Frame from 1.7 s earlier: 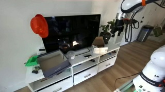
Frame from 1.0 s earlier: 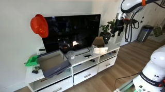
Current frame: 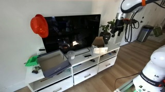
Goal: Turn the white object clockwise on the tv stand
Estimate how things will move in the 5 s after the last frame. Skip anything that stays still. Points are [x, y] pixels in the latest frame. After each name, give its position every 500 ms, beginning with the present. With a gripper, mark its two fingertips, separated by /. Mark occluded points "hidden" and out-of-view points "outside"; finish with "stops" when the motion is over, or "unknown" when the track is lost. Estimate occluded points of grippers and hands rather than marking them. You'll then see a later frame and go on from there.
gripper: [118, 36]/[113, 37] [118, 35]/[113, 37] [108, 40]/[106, 43] [99, 43]/[98, 48] [98, 44]/[97, 48] [93, 48]/[94, 52] [93, 50]/[94, 53] [92, 52]/[93, 55] [90, 52]/[92, 55] [88, 53]/[90, 56] [87, 53]/[89, 57]

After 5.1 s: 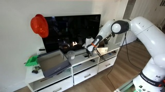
gripper: [87, 53]/[89, 57] [87, 53]/[89, 57] [87, 54]/[89, 57] [86, 54]/[88, 57] [87, 54]/[88, 57] [87, 53]/[86, 57] [87, 53]/[86, 57] [87, 53]/[85, 56] stops

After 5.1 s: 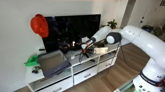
gripper: [90, 55]/[85, 56] [91, 55]/[86, 55] [89, 54]/[84, 54] [88, 53]/[83, 53] [89, 53]/[85, 55] [91, 53]/[88, 56] [91, 53]/[90, 57] [94, 55]/[93, 58] [94, 56]/[92, 60] [94, 57]/[91, 60] [93, 56]/[90, 59]

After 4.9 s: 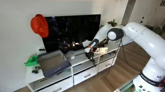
gripper: [94, 56]/[91, 60] [93, 56]/[90, 59] [92, 57]/[88, 59] [89, 56]/[84, 57] [88, 57]/[83, 56] [86, 57]/[82, 56] [86, 57]/[82, 55] [85, 57]/[82, 54] [85, 56]/[82, 53] [85, 54]/[81, 52] [87, 53]/[82, 53]

